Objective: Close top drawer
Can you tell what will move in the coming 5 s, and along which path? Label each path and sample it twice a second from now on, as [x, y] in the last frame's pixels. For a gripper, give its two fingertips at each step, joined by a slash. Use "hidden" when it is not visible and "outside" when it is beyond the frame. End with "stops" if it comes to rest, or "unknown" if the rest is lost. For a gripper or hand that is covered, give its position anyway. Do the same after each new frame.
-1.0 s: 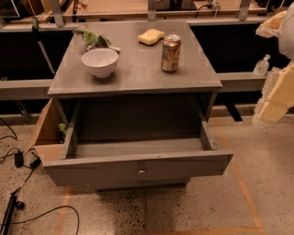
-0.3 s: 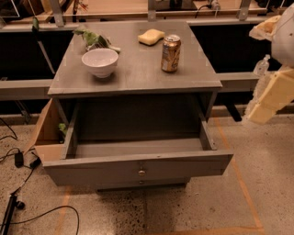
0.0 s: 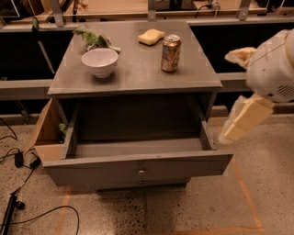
gray wooden drawer: [138, 139] [138, 139] [138, 139] [138, 139] [138, 139] [138, 139] [138, 139] [137, 133] [136, 123] [136, 114] [136, 112]
robot gripper with yellow fingers: [226, 57]/[222, 140] [198, 74]/[194, 149] [188, 76]/[183, 149] [184, 109]/[180, 152] [179, 142]/[177, 156] [179, 161]/[178, 166] [173, 168]/[172, 173] [169, 157]/[168, 161] [168, 139]/[167, 143] [168, 124]/[168, 129] [168, 120]/[168, 125]

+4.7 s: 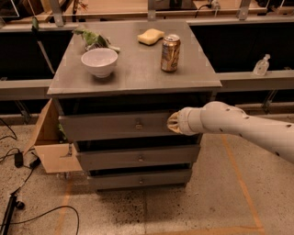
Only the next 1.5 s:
robot gripper with yellow fingers: [168, 121]/[168, 125] [168, 120]/[168, 125] [170, 117]/[169, 122] [178, 103]/[178, 107]

